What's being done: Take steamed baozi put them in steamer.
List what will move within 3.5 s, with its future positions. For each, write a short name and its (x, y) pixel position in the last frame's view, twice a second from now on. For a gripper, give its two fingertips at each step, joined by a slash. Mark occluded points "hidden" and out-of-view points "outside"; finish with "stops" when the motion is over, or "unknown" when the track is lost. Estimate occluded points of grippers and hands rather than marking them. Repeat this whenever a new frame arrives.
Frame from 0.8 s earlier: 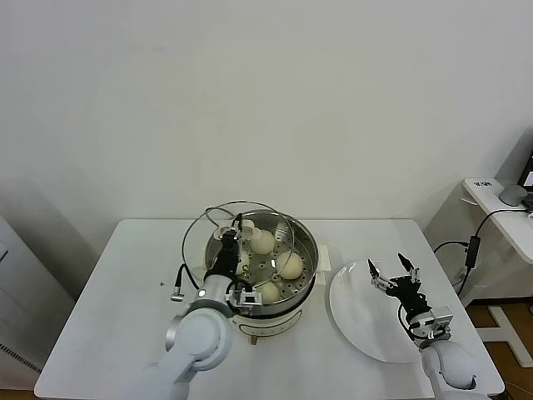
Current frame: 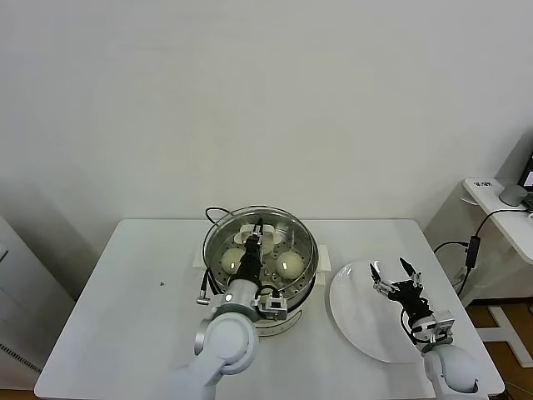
robot's left gripper: (271, 207)/(271, 208) (275, 212)/(275, 214) (276, 215)/(276, 217) (268, 214)/(271, 230) (232, 185)/(260, 215) (156, 198)/(192, 210) (151, 236)/(183, 241) (149, 258)/(179, 261)
robot's right gripper: (409, 250)/(380, 254) (410, 251)/(381, 255) (410, 252)/(381, 257) (409, 252)/(380, 257) (411, 254)/(382, 257) (423, 259)/(392, 260) (431, 264)/(398, 265) (431, 269)/(398, 269)

